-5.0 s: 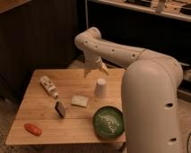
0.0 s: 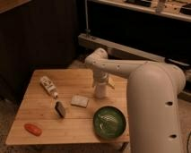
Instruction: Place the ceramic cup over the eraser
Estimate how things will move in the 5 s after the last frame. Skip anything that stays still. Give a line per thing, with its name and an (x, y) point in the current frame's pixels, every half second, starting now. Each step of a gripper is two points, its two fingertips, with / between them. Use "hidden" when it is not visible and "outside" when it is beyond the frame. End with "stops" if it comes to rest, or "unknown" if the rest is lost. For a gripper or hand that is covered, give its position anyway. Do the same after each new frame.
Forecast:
white cup: (101, 88) (101, 88) (102, 89) (103, 89) (103, 90) (104, 90) (105, 89) stops
robot's right gripper: (111, 88)/(93, 87) (109, 89)/(95, 88) (110, 89)/(95, 88) (106, 89)/(100, 89) (104, 89)/(101, 89) (110, 90)/(96, 88) (113, 91)/(95, 89) (115, 91)/(97, 88) (114, 90)/(97, 87) (114, 89)/(96, 85) (114, 87)/(97, 84)

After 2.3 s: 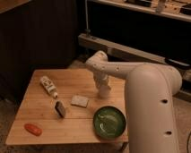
white cup: (104, 90) (105, 90) (106, 89) (107, 89) (107, 89) (107, 89) (106, 89) (103, 89) (101, 89) (99, 89) (97, 90)
robot's right gripper: (107, 89)/(98, 89) (112, 90)/(94, 88) (113, 91)/(95, 89) (114, 91)/(96, 87) (114, 89)/(96, 86) (114, 88)/(96, 85) (112, 88)/(99, 86) (107, 87)/(104, 87) (107, 87)/(105, 86) (108, 83)/(105, 83) (107, 79)/(105, 78)

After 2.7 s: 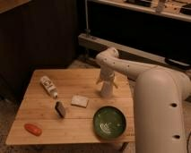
white cup: (107, 89) (105, 89) (102, 89) (100, 89) (98, 89) (96, 90) (93, 90) (91, 90) (89, 90) (87, 90) (84, 90)
robot's right gripper: (114, 87)/(97, 84) (110, 88)/(101, 86) (107, 87)/(105, 86) (107, 86)/(105, 85) (108, 82)/(106, 82) (107, 77)/(104, 77) (101, 76)/(98, 77) (95, 75)/(93, 75) (87, 78)/(84, 79) (83, 83)/(80, 84) (81, 86)/(78, 87)

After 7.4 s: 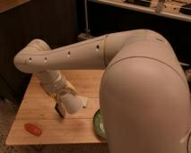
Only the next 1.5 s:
white cup: (71, 103) (67, 100) (65, 97) (64, 96)
robot's right gripper: (67, 99)/(64, 101) (64, 96)/(61, 98) (62, 94)/(59, 95) (60, 93)/(57, 94)

